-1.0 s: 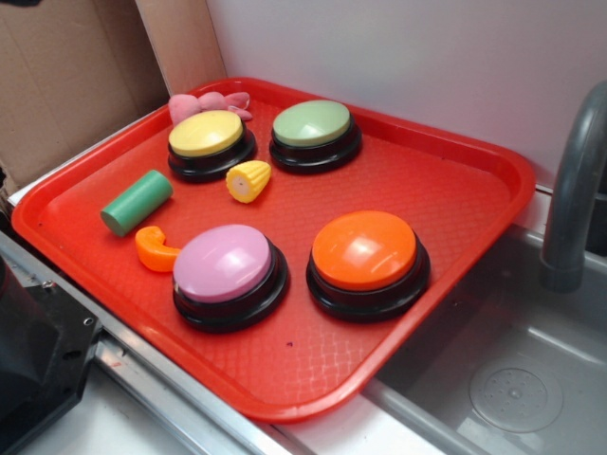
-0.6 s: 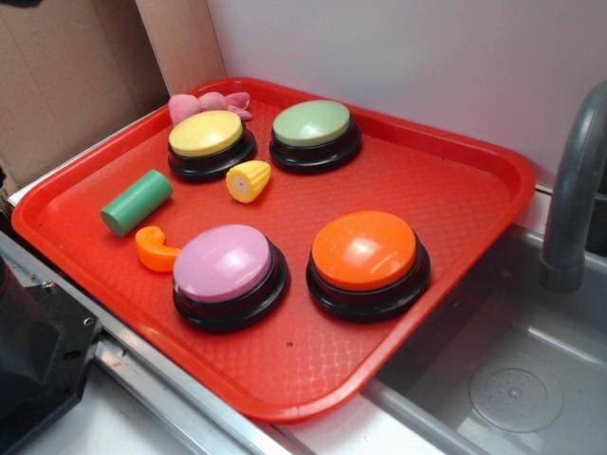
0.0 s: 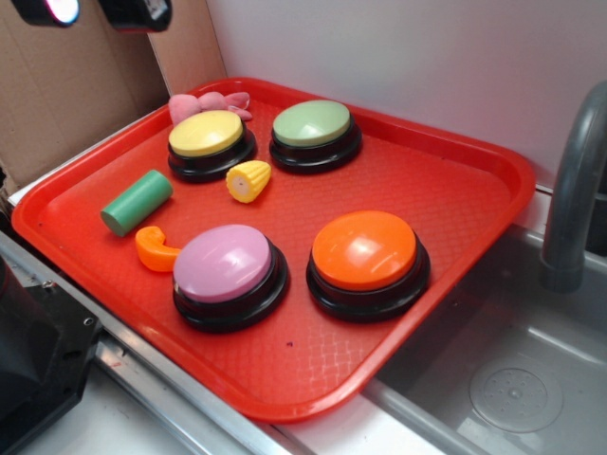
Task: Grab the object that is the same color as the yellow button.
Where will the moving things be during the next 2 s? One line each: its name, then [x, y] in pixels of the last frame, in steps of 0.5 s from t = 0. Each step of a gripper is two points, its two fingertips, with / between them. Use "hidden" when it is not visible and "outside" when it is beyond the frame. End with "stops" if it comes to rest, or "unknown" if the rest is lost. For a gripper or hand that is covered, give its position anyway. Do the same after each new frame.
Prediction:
robot's right gripper: [77, 30]/[149, 31] [166, 111]/[234, 109] [202, 161]/[266, 158] [213, 186]/[275, 185] [224, 186]/[271, 184]

